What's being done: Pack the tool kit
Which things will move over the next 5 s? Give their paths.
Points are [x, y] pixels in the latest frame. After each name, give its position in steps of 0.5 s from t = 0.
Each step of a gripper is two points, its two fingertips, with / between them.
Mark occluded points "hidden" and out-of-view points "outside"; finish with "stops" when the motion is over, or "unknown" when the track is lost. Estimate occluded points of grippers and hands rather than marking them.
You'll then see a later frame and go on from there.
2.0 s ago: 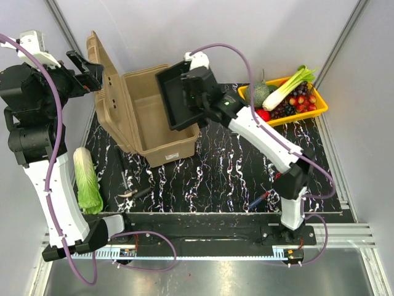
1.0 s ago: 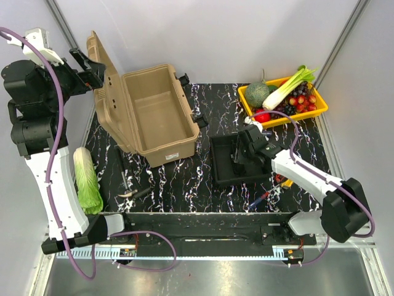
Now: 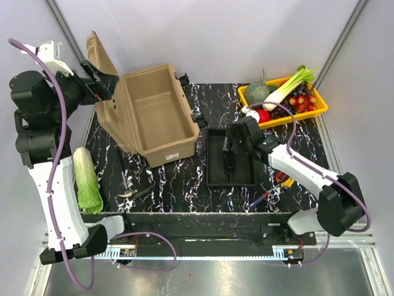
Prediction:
black mallet: [139, 183] [139, 183] [139, 183] [139, 183] [139, 183] [142, 181] [143, 182] [153, 188] [163, 192] [177, 191] [176, 190]
left gripper: [83, 62]/[118, 77] [86, 79]/[121, 92] [75, 89]/[115, 97] [75, 95]/[118, 99] [76, 98]/[118, 102] [78, 94]/[119, 101] [76, 97]/[117, 102] [77, 94]/[118, 100] [78, 91]/[118, 97] [74, 88]/[115, 92] [73, 90]/[114, 92]
right gripper: [224, 150]/[238, 151] [194, 180]/[188, 161] [158, 195]/[150, 180] [136, 203]/[130, 191] [141, 205]/[134, 194] [172, 217]/[161, 203] [150, 205]/[139, 194] [159, 205]/[150, 195] [169, 205]/[162, 197] [183, 209]/[173, 200] [179, 207]/[171, 199]

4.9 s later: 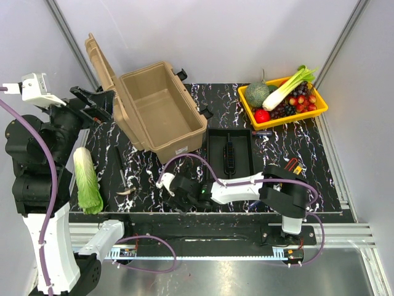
black mallet: [176, 191] [176, 184] [183, 161] [170, 122] [157, 84] [159, 102] hidden hidden [171, 121] stops
left gripper: [73, 90]/[114, 92] [73, 89]/[113, 91] [73, 87]/[111, 90] [69, 93]/[108, 95] [65, 100]/[104, 100] [55, 98]/[92, 98] [52, 93]/[90, 93] [52, 95]/[90, 96] [69, 101]/[100, 108] [99, 130]/[115, 144] [110, 155]/[121, 155]
right gripper: [180, 208]/[171, 200] [177, 201]/[170, 194] [174, 183]/[169, 177] [161, 136]/[158, 128] [148, 87]/[148, 79] [150, 103]/[151, 96] [158, 117]/[161, 112] [159, 118]/[163, 113] [159, 113]/[166, 105] [166, 87]/[175, 72] [196, 79]/[205, 69]

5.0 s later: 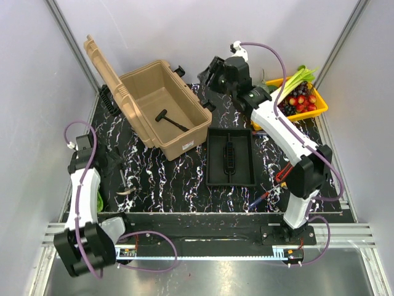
claw hammer: [123, 172] [123, 172] [123, 172] [121, 171] [118, 168] [114, 164] [113, 157] [110, 136] [119, 127] [137, 129] [149, 123]
left gripper: [111, 157]/[122, 155] [113, 165]/[124, 162] [114, 164]/[122, 162] [111, 163]/[117, 160] [108, 160]/[113, 157] [105, 158]/[110, 155] [105, 154]/[110, 150] [104, 135]/[109, 131] [114, 127]/[119, 124] [133, 130]/[137, 127] [145, 125]/[148, 122]
right gripper: [199, 78]/[208, 69] [217, 92]/[226, 82] [228, 97]/[234, 86] [223, 96]/[232, 87] [219, 102]/[230, 92] [219, 109]/[230, 99] [219, 111]/[231, 102] [218, 99]/[229, 93] [213, 91]/[226, 91] [196, 101]/[204, 112] [170, 114]/[177, 132]

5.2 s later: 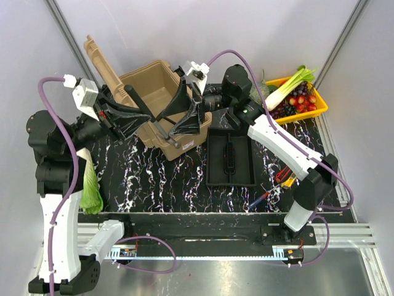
black mallet: [171, 121] [171, 121] [171, 121] [171, 121] [171, 121] [171, 121] [171, 121] [171, 121] [171, 121] [171, 122] [172, 130]
claw hammer: [152, 118] [153, 108] [156, 87] [165, 79] [169, 107] [164, 116] [163, 123] [163, 123] [163, 123] [163, 124] [163, 129]
left gripper: [148, 120]/[151, 116] [153, 110]/[146, 98] [133, 86]/[137, 79] [98, 56]/[127, 70] [103, 57]/[127, 75] [101, 60]/[123, 78] [98, 64]/[118, 83] [99, 65]/[119, 83] [101, 66]/[121, 84] [100, 66]/[120, 85] [97, 66]/[113, 87]
right gripper: [158, 118]/[169, 134] [158, 117]/[164, 126] [159, 102]/[161, 107] [164, 91]/[167, 95] [169, 112]/[171, 117] [164, 116]/[168, 123] [166, 105]/[172, 116] [181, 92]/[187, 103] [191, 103]/[198, 112] [194, 112]/[202, 115] [194, 128]/[203, 130]

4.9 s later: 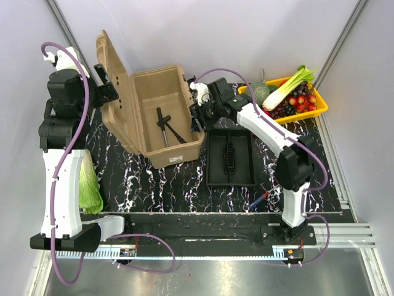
black tool tray: [230, 157] [230, 157] [230, 157] [230, 157] [231, 158] [233, 158] [240, 140] [241, 112] [192, 93] [176, 108] [165, 119]
left gripper: [97, 65]/[113, 86] [95, 72]/[112, 92] [92, 78]/[110, 97] [90, 83]/[109, 102] [92, 83]/[110, 101] [94, 84]/[112, 102] [91, 87]/[111, 102] [86, 91]/[109, 103] [87, 91]/[113, 102] stops
right gripper: [193, 128]/[201, 129] [202, 134]/[215, 136] [212, 141]/[228, 142] [221, 147]/[240, 149] [224, 152]/[240, 153] [227, 156]/[238, 156] [235, 143]/[243, 143] [237, 124]/[243, 124] [191, 109]/[197, 107] [174, 118]/[180, 118] [162, 125]/[168, 125]

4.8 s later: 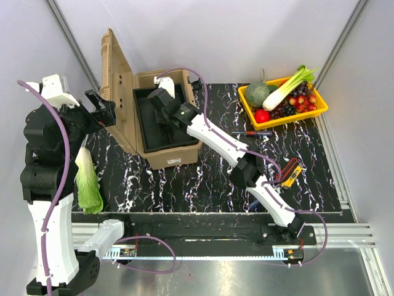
blue and red screwdriver: [263, 196] [263, 196] [263, 196] [263, 196] [263, 196] [263, 196] [263, 196] [263, 196] [263, 196] [262, 190] [258, 170]
left gripper: [88, 92]/[114, 103] [89, 93]/[115, 105] [89, 95]/[115, 106] [90, 96]/[115, 107] [90, 96]/[115, 107] [98, 99]/[122, 110] [140, 110]/[157, 125] [168, 116]/[187, 137] [172, 116]/[188, 135] [168, 119]/[183, 137] [160, 120]/[177, 134]
right gripper: [162, 125]/[168, 125] [163, 126]/[169, 125] [164, 127]/[170, 126] [164, 128]/[171, 127] [159, 125]/[174, 126] [164, 112]/[184, 114] [229, 116]/[244, 120] [247, 162]/[269, 177] [251, 181]/[273, 201] [258, 186]/[268, 195] [257, 167]/[265, 174]

